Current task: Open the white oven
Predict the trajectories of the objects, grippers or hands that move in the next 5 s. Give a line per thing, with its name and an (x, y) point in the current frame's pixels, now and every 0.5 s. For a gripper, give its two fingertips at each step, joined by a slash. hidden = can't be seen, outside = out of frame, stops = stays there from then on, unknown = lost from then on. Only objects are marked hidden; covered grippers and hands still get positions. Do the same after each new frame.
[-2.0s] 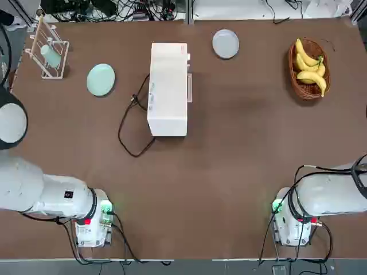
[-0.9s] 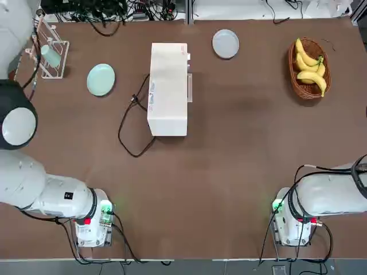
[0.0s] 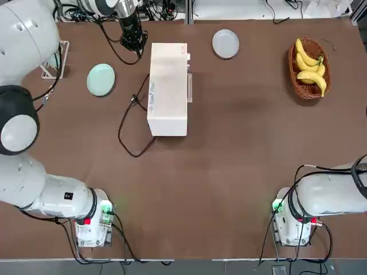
left gripper: (139, 57)/(142, 56) (143, 62)/(146, 61) (148, 67)/(150, 66) (152, 72)/(154, 71) (155, 76)/(158, 75) stops
right gripper: outside outside outside outside (259, 29)/(275, 32) (234, 54)/(243, 57) (208, 80)/(211, 82) (199, 86)/(201, 88) (195, 88)/(197, 89) (190, 89)/(192, 91) (190, 89)/(192, 91)

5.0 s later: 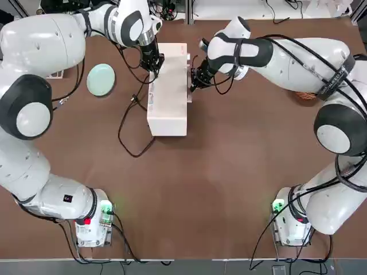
white oven: (169, 89) (169, 89) (169, 89) (171, 90) (173, 90) (175, 91) stops
left gripper: (156, 77)/(158, 76) (156, 77)/(158, 76) (156, 77)/(158, 76) (156, 77)/(158, 76) (156, 77)/(158, 76) (156, 77)/(158, 76) (156, 77)/(158, 76) (154, 74)/(156, 73) (141, 60)/(145, 58) (110, 41)/(126, 38) (77, 27)/(100, 25)
right gripper: (190, 89)/(192, 91) (190, 89)/(192, 91) (190, 89)/(192, 91) (195, 91)/(197, 92) (202, 91)/(203, 93) (209, 90)/(211, 92) (219, 87)/(221, 89) (237, 78)/(239, 79) (271, 44)/(283, 41) outside outside

